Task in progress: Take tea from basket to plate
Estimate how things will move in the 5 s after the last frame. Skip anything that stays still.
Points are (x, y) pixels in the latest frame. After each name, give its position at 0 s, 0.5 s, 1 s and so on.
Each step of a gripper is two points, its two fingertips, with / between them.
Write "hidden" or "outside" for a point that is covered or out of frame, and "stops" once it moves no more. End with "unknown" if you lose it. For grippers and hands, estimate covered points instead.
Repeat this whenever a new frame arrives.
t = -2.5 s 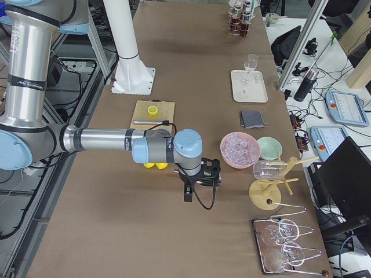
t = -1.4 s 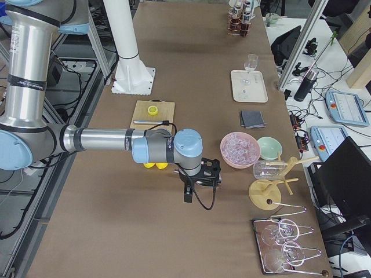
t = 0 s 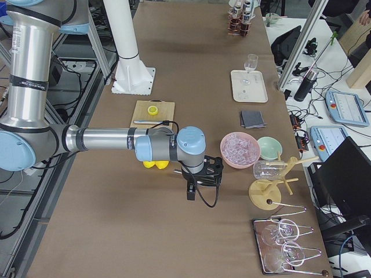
tea bottle: (245, 23) (245, 23) (245, 23) (245, 23) (245, 23) (245, 23) (245, 23) (245, 23) (245, 23) (243, 26) (233, 37)
copper wire basket: (239, 22) (239, 22) (239, 22) (239, 22) (239, 22) (239, 22) (239, 22) (239, 22) (239, 22) (236, 24) (225, 33)
tea bottle: (235, 19) (235, 19) (235, 19) (235, 19) (235, 19) (235, 19) (235, 19) (235, 19) (235, 19) (232, 21) (221, 30)
tea bottle: (244, 15) (244, 15) (244, 15) (244, 15) (244, 15) (244, 15) (244, 15) (244, 15) (244, 15) (241, 17) (231, 25)
robot's left gripper: outside/(195, 0) outside outside outside outside outside outside outside outside outside outside
robot's right gripper: (194, 176)/(192, 197) (194, 176)/(192, 197) (194, 176)/(192, 197) (194, 176)/(193, 196) (201, 164)/(201, 185) (214, 136)/(221, 154) (216, 109)/(229, 121) (219, 95)/(234, 102) (207, 79)/(222, 83) (203, 68)/(218, 69) (204, 62)/(219, 66)

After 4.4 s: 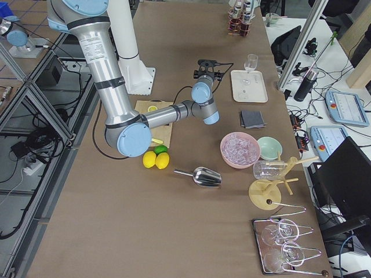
tea bottle: (245, 23) (236, 34) (226, 44) (219, 55) (215, 64) (204, 68) stops
copper wire basket: (239, 22) (228, 31) (217, 40) (209, 51) (205, 61) (197, 65) (196, 67) stops
tea bottle: (235, 19) (224, 27) (213, 36) (204, 47) (198, 57) (191, 61) (190, 63) stops
tea bottle: (244, 15) (234, 22) (223, 30) (215, 40) (210, 52) (202, 56) (201, 57) stops
robot's left gripper: outside outside (229, 10)/(232, 9) (215, 22)/(218, 21) (207, 34)/(210, 33) (201, 39)/(204, 39) (198, 40)/(202, 39) stops
robot's right gripper: (203, 70)/(218, 72) (203, 63)/(219, 66) (204, 60)/(220, 63) (204, 57)/(220, 60) (205, 55)/(221, 58) (205, 55)/(221, 58) (205, 54)/(221, 57) (206, 55)/(222, 58) (206, 55)/(222, 58) (197, 58)/(212, 61) (194, 60)/(209, 63)

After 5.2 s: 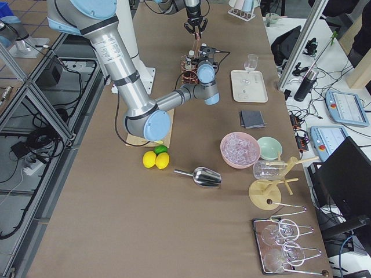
tea bottle: (203, 70) (203, 70) (203, 70) (204, 69) (205, 68) (205, 67) (215, 67) (231, 67) (247, 67) (251, 71) (253, 76)
copper wire basket: (195, 69) (196, 69) (196, 69) (196, 69) (196, 69) (195, 69) (197, 66) (201, 62) (205, 57) (214, 49) (224, 40)
tea bottle: (190, 66) (190, 66) (190, 66) (190, 66) (190, 66) (190, 66) (192, 63) (195, 58) (199, 53) (209, 45) (219, 37)
tea bottle: (202, 59) (202, 59) (202, 59) (202, 59) (202, 59) (202, 59) (204, 56) (207, 51) (210, 46) (220, 40) (231, 34)
robot's left gripper: (196, 41)/(200, 40) (197, 41)/(200, 40) (197, 41)/(200, 40) (197, 41)/(200, 40) (197, 41)/(200, 40) (196, 41)/(200, 40) (196, 41)/(200, 40) (197, 39)/(201, 39) (204, 28)/(208, 28) (210, 17)/(214, 16) (226, 8)/(229, 8)
robot's right gripper: (196, 60)/(211, 62) (200, 58)/(214, 60) (201, 58)/(212, 60) (203, 58)/(209, 59) (203, 59)/(208, 59) (205, 54)/(210, 54) (214, 41)/(219, 43) (227, 31)/(232, 32) (248, 43)/(253, 45) (262, 55)/(267, 57) (262, 64)/(267, 65)

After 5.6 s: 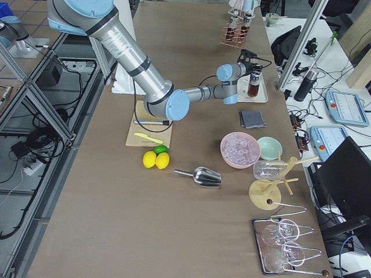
copper wire basket: (235, 30) (241, 22) (242, 20) (239, 21) stops
tea bottle: (232, 27) (237, 20) (237, 18) (234, 18) stops
tea bottle: (245, 27) (249, 18) (248, 15) (244, 16) stops
robot's left gripper: (241, 4)/(244, 4) outside outside outside outside outside outside outside (200, 1)/(201, 4) (203, 4)/(205, 7) (202, 4)/(204, 7)
robot's right gripper: (257, 65)/(261, 67) (253, 66)/(257, 69) (253, 67)/(257, 69) (249, 61)/(261, 68) (250, 60)/(264, 67) (244, 77)/(256, 86) (230, 100)/(238, 114) (218, 139)/(220, 157) (210, 164)/(209, 183) (204, 178)/(201, 198) (202, 180)/(200, 200)

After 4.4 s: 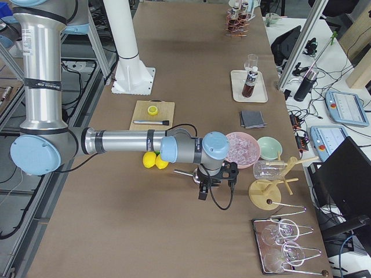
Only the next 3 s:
robot's left gripper: (203, 4)/(205, 7) (203, 4)/(204, 7) (200, 3)/(201, 6) (197, 3)/(197, 6) (194, 2)/(194, 6) stops
robot's right gripper: (205, 176)/(202, 195) (203, 179)/(201, 199) (201, 185)/(199, 205) (201, 188)/(198, 208) stops

